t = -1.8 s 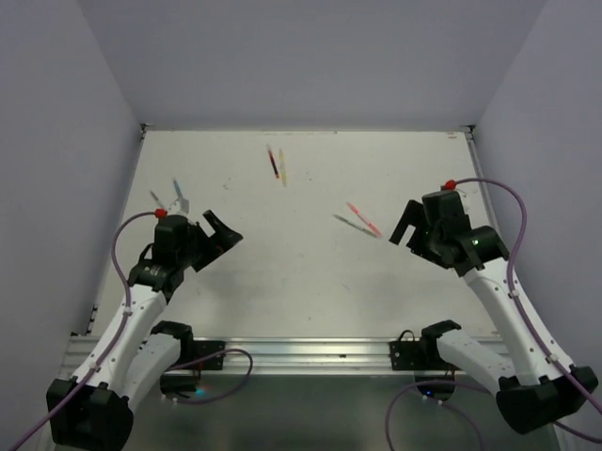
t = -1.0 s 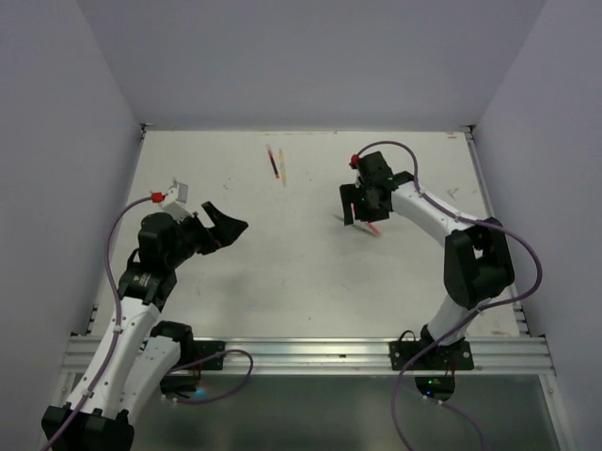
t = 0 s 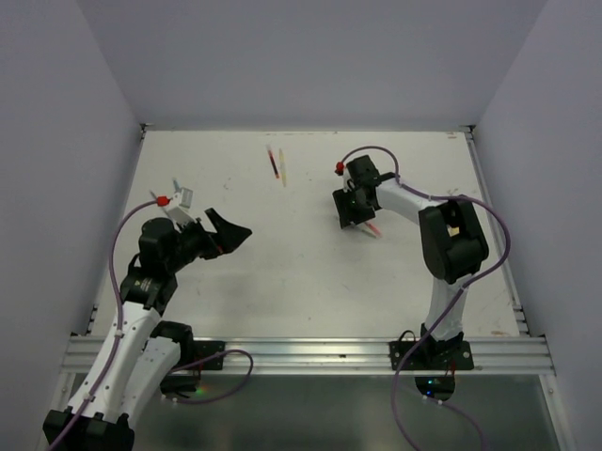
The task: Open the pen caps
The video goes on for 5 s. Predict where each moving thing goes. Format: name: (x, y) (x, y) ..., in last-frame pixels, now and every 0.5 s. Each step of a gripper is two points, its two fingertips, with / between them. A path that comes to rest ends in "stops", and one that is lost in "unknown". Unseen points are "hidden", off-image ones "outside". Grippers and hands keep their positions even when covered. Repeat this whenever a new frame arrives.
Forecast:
green pen: (356, 225) (350, 236) (318, 264) (283, 284) (270, 282) (267, 277) (266, 280) (278, 295) (296, 286) (307, 246) (306, 255)
clear greenish pen cap: hidden hidden (284, 262) (271, 264) (260, 263) (258, 258) (257, 256) hidden hidden hidden hidden
robot's left gripper: (228, 236)/(249, 230) (228, 238)/(249, 232) (242, 242)/(257, 238) (258, 247)/(267, 246) (260, 248)/(265, 248) (262, 249)/(264, 249) (262, 248)/(263, 248) (255, 244)/(256, 244) (249, 221)/(250, 221) (272, 242)/(273, 242) (274, 255)/(275, 254)
robot's right gripper: (342, 226)/(355, 222) (344, 228)/(347, 227) (311, 265)/(311, 264) (270, 279)/(271, 279) (265, 272)/(266, 272) (260, 264)/(261, 264) (257, 270)/(260, 268) (257, 274)/(258, 273) (293, 276)/(294, 275) (305, 239)/(306, 239) (303, 251)/(304, 251)

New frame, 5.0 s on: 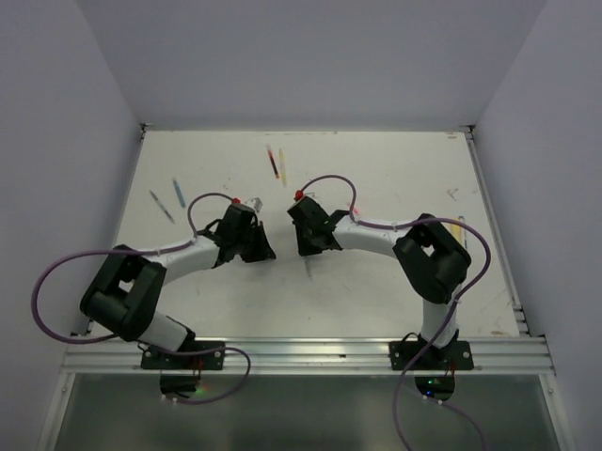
pink pen: (364, 219) (364, 219) (364, 219) (364, 219) (364, 219) (364, 219) (364, 219) (363, 218) (330, 229) (312, 236) (305, 241)
clear pinkish pen cap: (351, 206) (351, 206) (351, 206) (351, 206) (351, 206) (351, 206) (351, 206) hidden (315, 213) (302, 217) (295, 223)
robot's left gripper: (273, 256)/(274, 256) (275, 255)/(277, 255) (275, 256)/(279, 255) (271, 257)/(278, 256) (262, 257)/(277, 255) (273, 242)/(289, 242) (276, 236)/(291, 237) (278, 234)/(292, 235) (291, 235)/(304, 233) (296, 232)/(308, 229) (292, 228)/(303, 224)
robot's right gripper: (303, 251)/(304, 251) (303, 251)/(305, 251) (300, 252)/(305, 251) (296, 253)/(305, 251) (305, 248)/(319, 244) (361, 204)/(378, 202) (361, 221)/(373, 219) (365, 224)/(366, 224) (330, 240)/(331, 240) (310, 248)/(310, 248) (312, 254)/(313, 253)

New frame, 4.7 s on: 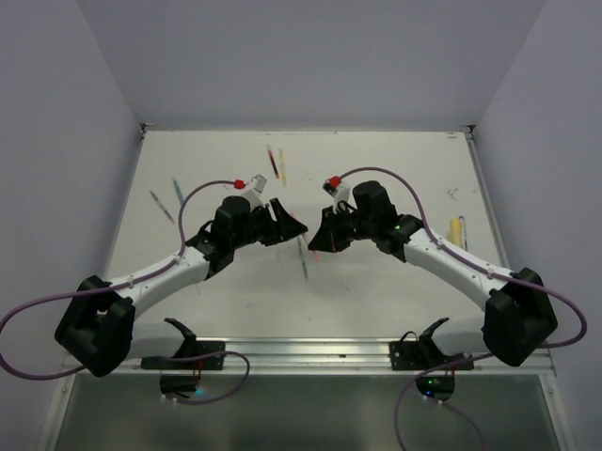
pink pen: (306, 238) (305, 244) (304, 249) (300, 250) (297, 252) (294, 254) (293, 255) (297, 261) (311, 259) (317, 259) (315, 262)
clear pinkish pen cap: (295, 219) (294, 225) (293, 230) hidden hidden hidden hidden (270, 211) hidden hidden hidden
robot's left gripper: (294, 230)/(306, 227) (291, 227)/(302, 224) (293, 227)/(301, 224) (299, 224)/(300, 224) (295, 224)/(296, 224) (288, 228)/(289, 228) (287, 226)/(287, 226) (271, 192)/(272, 192) (264, 211)/(265, 211) (268, 254)/(268, 254) (268, 259)/(270, 259)
robot's right gripper: (310, 246)/(310, 246) (313, 256)/(313, 255) (309, 259)/(310, 259) (302, 260)/(308, 256) (294, 258)/(294, 258) (296, 260)/(297, 259) (293, 260)/(293, 259) (295, 276)/(296, 276) (308, 260)/(309, 260) (316, 264)/(317, 264) (312, 263)/(313, 263)

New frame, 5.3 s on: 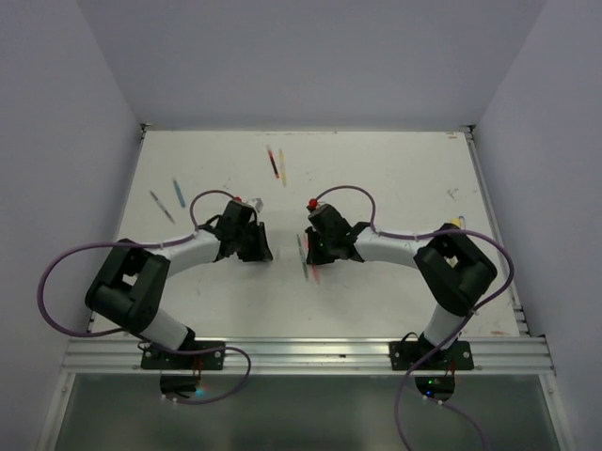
thin yellow pen: (282, 167) (282, 167) (282, 167) (282, 167) hidden hidden hidden hidden (306, 199) (302, 205) (295, 216)
clear yellowish pen cap: (281, 153) (281, 153) (281, 153) (281, 153) hidden hidden hidden hidden (297, 183) (293, 189) (285, 200)
robot's left gripper: (266, 257)/(271, 257) (267, 254)/(273, 254) (263, 251)/(272, 250) (256, 234)/(269, 232) (245, 221)/(261, 217) (239, 212)/(257, 208) (233, 207)/(252, 202) (239, 210)/(257, 206) (256, 224)/(269, 218) (265, 219)/(276, 213) (270, 216)/(280, 209)
robot's right gripper: (309, 260)/(311, 260) (311, 258)/(313, 258) (307, 257)/(314, 256) (311, 248)/(318, 247) (284, 187)/(292, 186) (283, 186)/(291, 184) (281, 181)/(287, 180) (299, 190)/(299, 190) (321, 201)/(321, 201) (317, 235)/(317, 235) (306, 248)/(306, 248)

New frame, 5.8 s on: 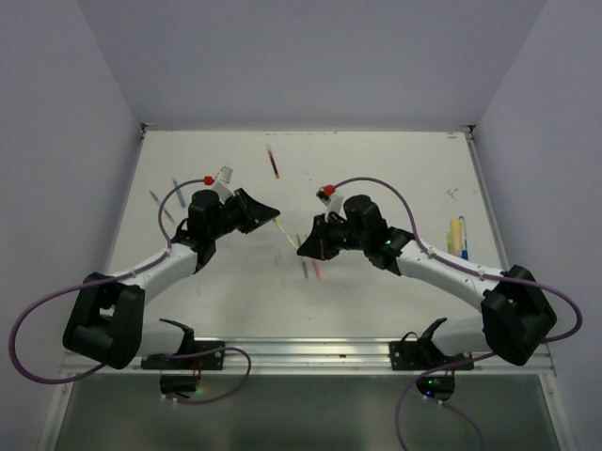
thin yellow pen: (284, 232) (283, 233) (282, 234) (281, 234) (305, 252) (312, 253) (321, 258) stops
clear yellowish pen cap: (273, 217) (275, 217) hidden hidden (270, 207) hidden hidden (265, 264) (269, 265) (271, 260) (270, 260)
robot's left gripper: (276, 213)/(278, 212) (280, 212)/(280, 212) (278, 212)/(278, 212) (277, 216)/(277, 216) (281, 210)/(281, 210) (265, 207)/(265, 207) (266, 249)/(266, 249) (268, 261)/(269, 261) (268, 260)/(270, 259) (267, 257)/(272, 256) (261, 247)/(268, 244)
robot's right gripper: (299, 251)/(299, 251) (287, 247)/(292, 245) (280, 244)/(280, 244) (285, 246)/(286, 245) (295, 251)/(296, 251) (309, 256)/(310, 256) (322, 264)/(323, 264) (323, 261)/(324, 261) (320, 259)/(323, 258) stops

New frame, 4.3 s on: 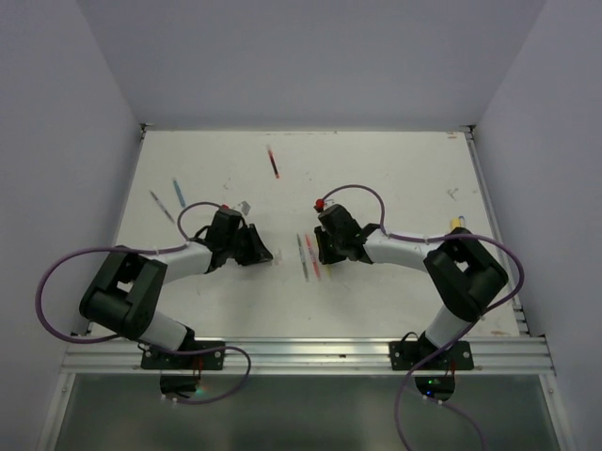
dark red pen: (273, 162) (273, 162) (273, 162) hidden hidden hidden hidden (285, 174) (290, 209) (289, 231) (287, 236)
robot's left gripper: (268, 257)/(271, 256) (263, 254)/(268, 252) (255, 242)/(264, 238) (237, 225)/(251, 219) (236, 227)/(250, 222) (234, 222)/(248, 217) (234, 221)/(248, 216) (236, 222)/(250, 215) (254, 218)/(265, 210) (261, 215)/(270, 207) (263, 219)/(272, 211)
robot's right gripper: (320, 258)/(325, 257) (319, 258)/(324, 256) (312, 243)/(322, 240) (275, 194)/(287, 189) (268, 181)/(282, 175) (269, 177)/(282, 171) (275, 173)/(275, 173) (291, 186)/(292, 186) (301, 231)/(301, 231) (300, 246)/(300, 246) (297, 249)/(297, 248)

